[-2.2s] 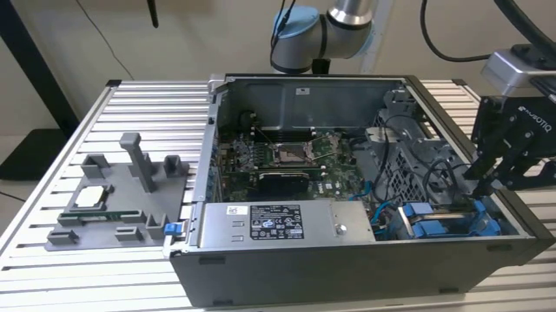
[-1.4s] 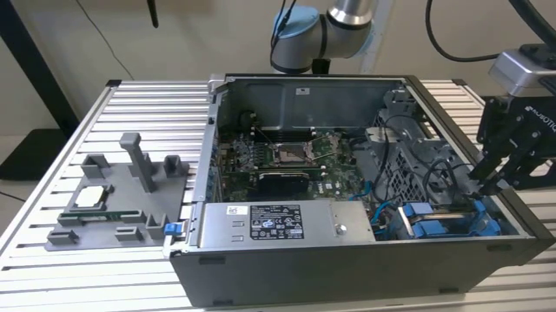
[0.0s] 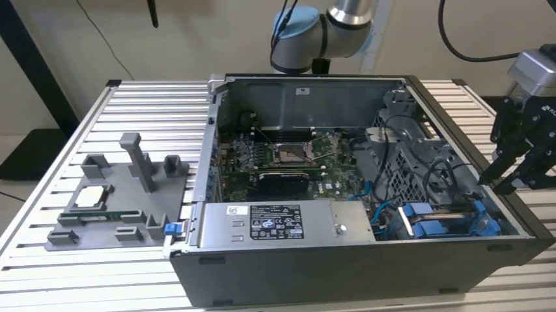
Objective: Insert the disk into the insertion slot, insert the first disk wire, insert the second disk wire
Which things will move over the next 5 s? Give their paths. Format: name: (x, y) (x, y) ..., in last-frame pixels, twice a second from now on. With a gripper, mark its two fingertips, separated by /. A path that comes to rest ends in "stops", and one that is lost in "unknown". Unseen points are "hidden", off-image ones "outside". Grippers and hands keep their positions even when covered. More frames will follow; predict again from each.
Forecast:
gripper: (482, 154)/(523, 206) (485, 154)/(526, 205) (485, 153)/(526, 205) (482, 151)/(523, 201) (480, 152)/(519, 202) (477, 150)/(513, 200) (483, 175)/(483, 175) (481, 171)/(481, 171) (481, 172)/(481, 172) (483, 172)/(483, 172) (479, 146)/(510, 199)

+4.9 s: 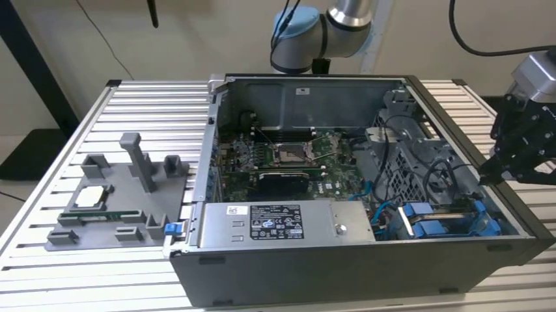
black disk wire: (460, 166) (459, 167) (459, 166) (459, 166) (457, 163) (454, 158) (449, 157) (443, 156) (437, 156) (431, 157) (428, 159)
gripper: (479, 145)/(510, 199) (477, 149)/(508, 203) (477, 149)/(506, 202) (483, 178)/(483, 178) (485, 173)/(485, 173) (484, 166)/(484, 166) (479, 165)/(479, 165) (471, 165)/(471, 165) (463, 166)/(463, 166) (451, 167)/(451, 167) (444, 170)/(444, 170)

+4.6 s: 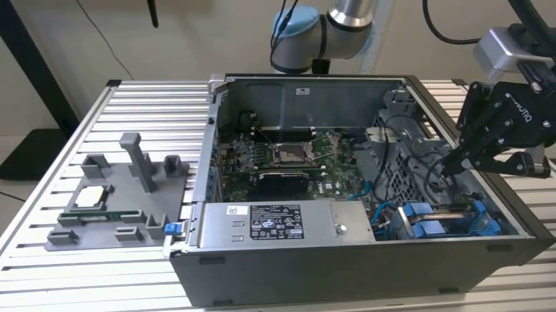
black disk wire: (430, 157) (427, 159) (426, 161) (427, 164) (428, 168) stops
gripper: (449, 167)/(449, 167) (444, 172)/(444, 172) (443, 173)/(443, 173) (445, 177)/(445, 177) (448, 185)/(448, 185) (446, 189)/(446, 189) stops

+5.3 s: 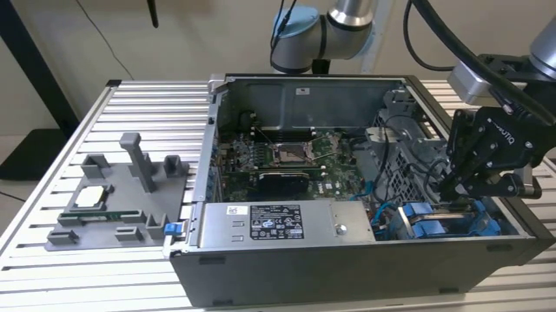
gripper: (445, 193)/(445, 193) (445, 194)/(445, 194) (445, 196)/(445, 196) (444, 197)/(444, 197) (446, 197)/(446, 197) (446, 198)/(446, 198) (447, 198)/(447, 198) (448, 198)/(448, 198) (447, 199)/(447, 199) (446, 201)/(446, 201) (443, 164)/(471, 218)

